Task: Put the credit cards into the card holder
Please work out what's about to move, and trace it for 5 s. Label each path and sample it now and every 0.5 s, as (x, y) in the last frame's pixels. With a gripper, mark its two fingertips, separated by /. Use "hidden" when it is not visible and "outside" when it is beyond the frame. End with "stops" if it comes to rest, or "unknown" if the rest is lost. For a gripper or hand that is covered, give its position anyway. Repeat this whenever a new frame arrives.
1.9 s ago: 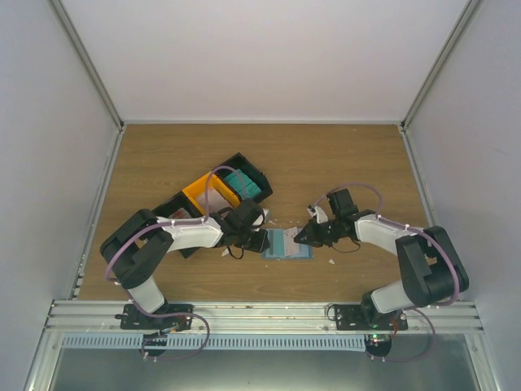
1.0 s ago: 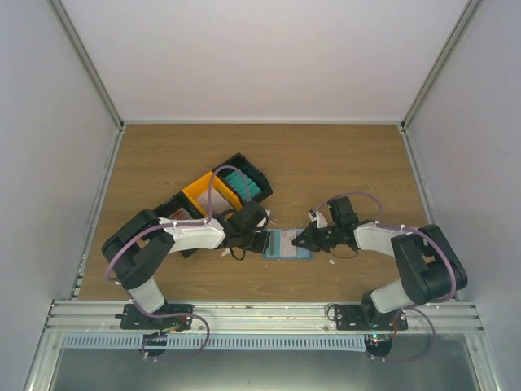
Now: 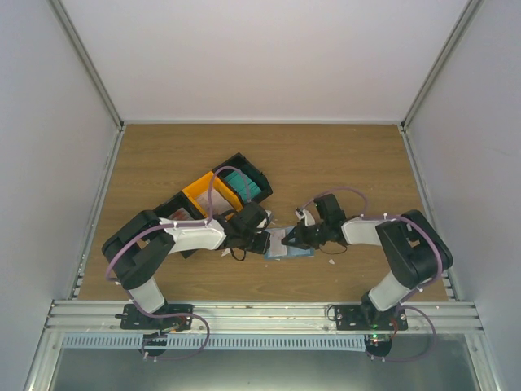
robot's left gripper: (266, 246)/(269, 246) (264, 245)/(270, 246) (259, 220)/(274, 226) (223, 208)/(237, 211) (223, 203)/(231, 205) (217, 205)/(228, 208) (216, 205)/(228, 209) (222, 206)/(229, 208) (221, 207)/(227, 208) (217, 206)/(229, 209) (222, 207)/(228, 208)
robot's right gripper: (283, 242)/(283, 243) (283, 239)/(288, 240) (289, 223)/(300, 224) (268, 230)/(280, 228) (256, 219)/(268, 220) (252, 221)/(264, 222) (247, 220)/(258, 220) (242, 216)/(253, 217) (241, 220)/(253, 220) (241, 220)/(252, 220) (238, 216)/(249, 216)

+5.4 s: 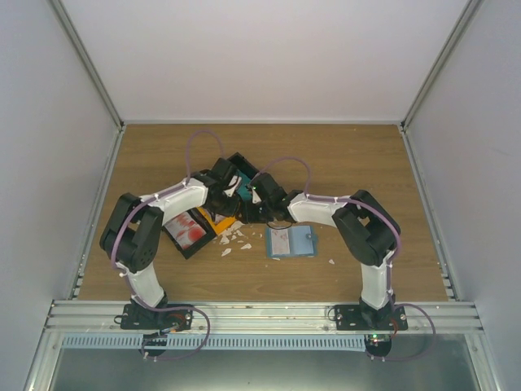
robot's right gripper: (236, 216)/(247, 216) (236, 217)/(247, 217) (236, 217)/(246, 217) (235, 216)/(246, 216) (235, 217)/(246, 217) (235, 218)/(246, 218) (235, 218)/(246, 218) (239, 217)/(250, 217) (243, 221)/(255, 221) (245, 220)/(256, 219) (246, 209)/(259, 210)

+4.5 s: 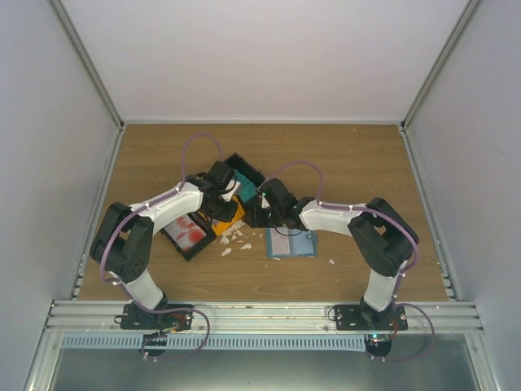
pale pink patterned credit card: (216, 210) (221, 213) (243, 208) (263, 205) (271, 208) (272, 211) (268, 214) (272, 224) (276, 232) (280, 238) (282, 239)
robot's left gripper: (227, 216)/(231, 217) (227, 207)/(228, 207) (244, 199)/(245, 199) (261, 199)/(262, 199) (271, 204)/(272, 203) (269, 209)/(270, 209) (267, 213)/(267, 213) (270, 223)/(270, 223) (281, 231)/(282, 231) (279, 235)/(279, 235) (283, 239)/(284, 238)
robot's right gripper: (245, 220)/(256, 219) (246, 210)/(259, 210) (283, 209)/(300, 212) (283, 213)/(294, 211) (277, 216)/(279, 214) (275, 218)/(275, 218) (283, 215)/(290, 214) (306, 218)/(327, 221) (308, 238)/(324, 242) (305, 245)/(319, 247) (305, 245)/(315, 246)

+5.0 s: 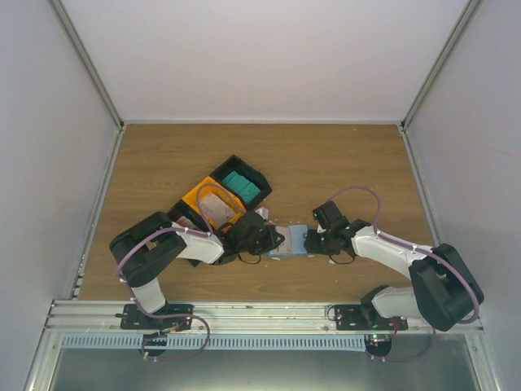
blue card holder: (289, 241) (288, 241) (286, 241) (286, 240) (286, 240) (284, 240) (283, 240) (282, 240) stops
robot's left gripper: (283, 239)/(284, 238) (285, 236)/(285, 236) (281, 237)/(281, 236) (282, 238)/(283, 237) (284, 238)/(284, 238) (280, 243)/(280, 242) (279, 239)/(279, 239) (275, 239)/(278, 238) (278, 241)/(283, 240) (277, 243)/(289, 241) (273, 246)/(289, 243)
robot's right gripper: (305, 245)/(314, 246) (304, 245)/(313, 246) (303, 244)/(312, 245) (302, 244)/(309, 245) (302, 243)/(309, 245) (301, 242)/(307, 243) stops

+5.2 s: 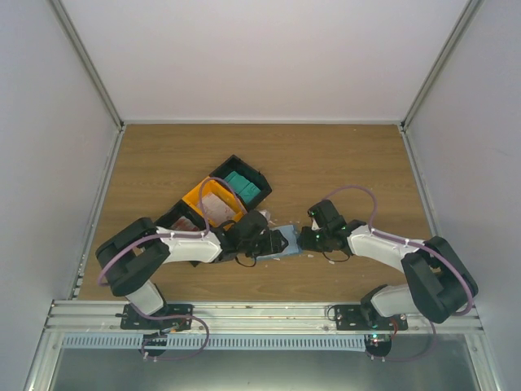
pale pink patterned credit card: (278, 241) (277, 241) (283, 239) (283, 239) (285, 239) stops
robot's left gripper: (269, 247)/(288, 243) (266, 247)/(282, 244) (275, 245)/(288, 244) (268, 247)/(284, 246) (273, 244)/(285, 244) (277, 242)/(286, 243) (276, 238)/(288, 240) (278, 239)/(288, 241) (284, 242)/(291, 243) (280, 237)/(284, 238) (278, 242)/(280, 243)

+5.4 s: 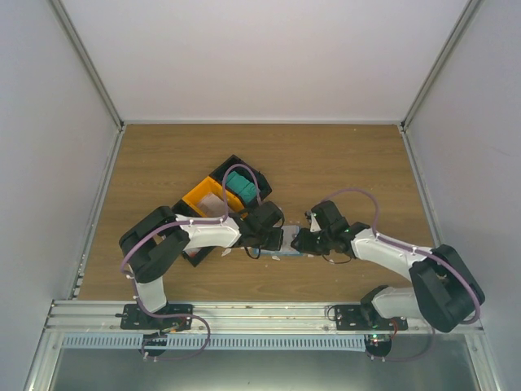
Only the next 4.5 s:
pale pink patterned credit card: (289, 239) (289, 239) (289, 239) (288, 238) (286, 236) (277, 231) stops
blue card holder: (277, 241) (277, 241) (277, 241) (277, 241) (278, 240) (283, 233) stops
black and orange three-bin card tray: (215, 209) (215, 209) (215, 209) (215, 209) (215, 209) (215, 209) (215, 209) (216, 208) (220, 202) (225, 196)
robot's left gripper: (278, 242)/(279, 242) (278, 242)/(279, 243) (278, 242)/(279, 243) (278, 243)/(280, 243) (277, 241)/(281, 242) (254, 220)/(269, 221) (209, 221)/(230, 218) (196, 234)/(206, 231) (195, 233)/(209, 230) (204, 220)/(219, 218)
robot's right gripper: (292, 245)/(298, 246) (291, 247)/(295, 248) (293, 246)/(298, 247) (290, 246)/(295, 247) (290, 243)/(290, 244) (290, 235)/(298, 236) (263, 228)/(278, 227) (259, 222)/(272, 221) (261, 225)/(274, 224) (262, 226)/(275, 226)

